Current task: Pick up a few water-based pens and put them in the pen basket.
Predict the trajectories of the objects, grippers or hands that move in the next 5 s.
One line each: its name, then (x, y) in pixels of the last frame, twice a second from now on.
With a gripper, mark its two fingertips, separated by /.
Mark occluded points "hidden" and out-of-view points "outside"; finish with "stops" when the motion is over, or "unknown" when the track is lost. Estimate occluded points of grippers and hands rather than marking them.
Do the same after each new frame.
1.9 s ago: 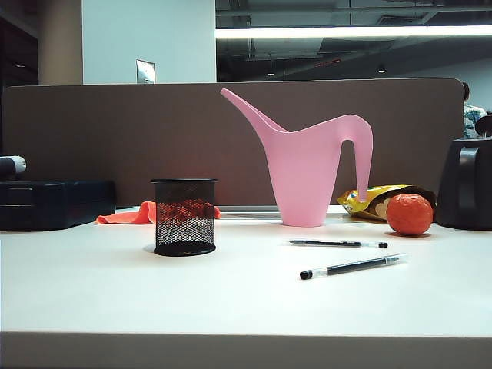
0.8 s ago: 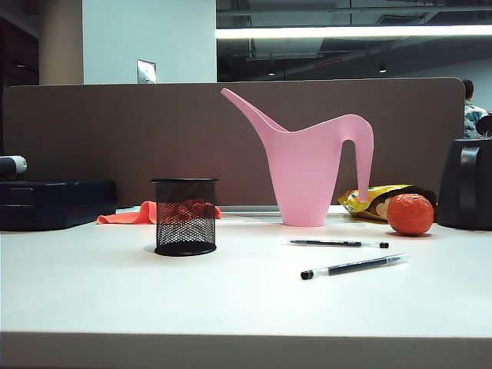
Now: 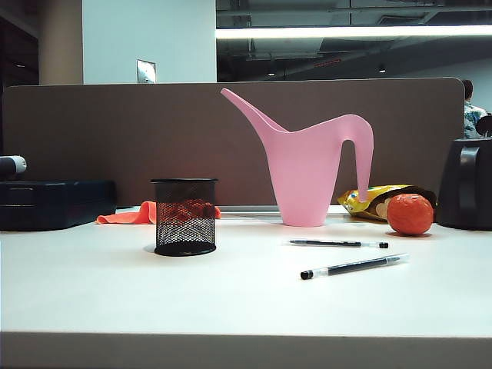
black gel pen with clear cap: (354, 267) (354, 267) (354, 267) (354, 267) (354, 267) (354, 267) (351, 266) (340, 263) (336, 261) (344, 259) (340, 267)
robot's right gripper: outside (437, 96)/(461, 114) (367, 157)/(414, 186) (364, 190)/(411, 211) (345, 196)/(390, 218) (350, 246)/(402, 266) (329, 246)/(378, 270) (329, 253)/(373, 271) (340, 262)/(363, 271) (344, 272)/(350, 274) (331, 272)/(335, 274)

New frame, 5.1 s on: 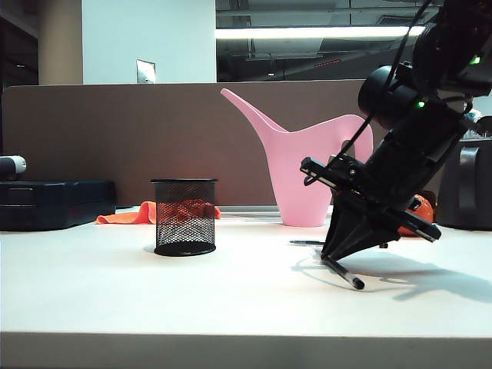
black gel pen with clear cap: (338, 268) (316, 216) (263, 143) (223, 111) (190, 141) (182, 193) (184, 205) stops
robot's right gripper: (331, 273)/(335, 275) (305, 208)/(308, 210) (256, 130)/(258, 132) (221, 93)/(223, 95) (184, 121)/(185, 123) (179, 131)/(188, 139) (228, 100)/(230, 100) (284, 143)/(292, 145) (304, 182)/(316, 181) (311, 229)/(326, 225) (327, 241)/(341, 237)

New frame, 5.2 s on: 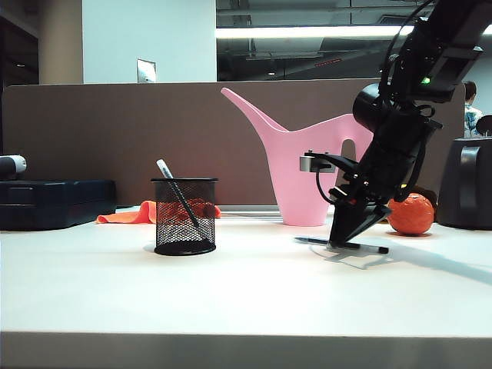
black gel pen with clear cap: (340, 244) (337, 246) (329, 249) (321, 251) (321, 251) (321, 251) (321, 251) (322, 253) (326, 255) stops
robot's right gripper: (331, 245)/(337, 243) (329, 246)/(331, 246) (318, 205)/(319, 205) (294, 154)/(295, 154) (300, 181)/(315, 186) (302, 235)/(322, 242) (302, 255)/(305, 255) (308, 245)/(311, 245) (296, 195)/(297, 195) (301, 215)/(314, 216) (304, 246)/(325, 248)

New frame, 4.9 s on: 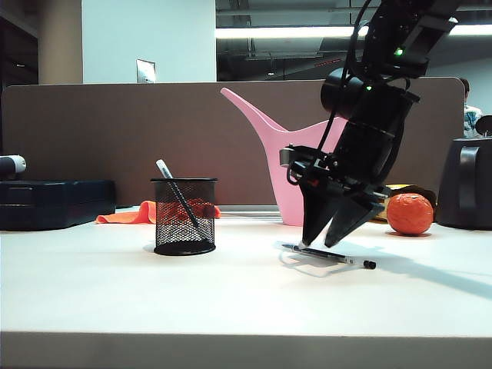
black gel pen with clear cap: (326, 255) (326, 255) (329, 254) (330, 247) (333, 222) (286, 162) (241, 102) (205, 98) (187, 151) (186, 202) (182, 203)
robot's right gripper: (304, 243)/(325, 244) (303, 251)/(323, 252) (315, 255)/(316, 255) (319, 253)/(321, 253) (319, 221)/(322, 221) (274, 154)/(276, 155) (234, 95)/(236, 97) (198, 80)/(200, 82) (185, 134)/(187, 135) (183, 137)/(192, 142) (219, 85)/(220, 85)

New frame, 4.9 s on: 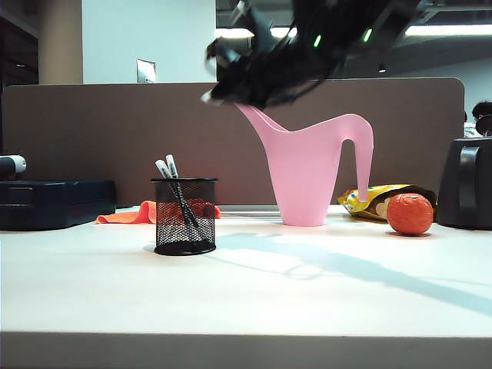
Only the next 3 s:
robot's right gripper: (212, 95)/(213, 95) (307, 30)/(308, 31) outside outside outside outside outside

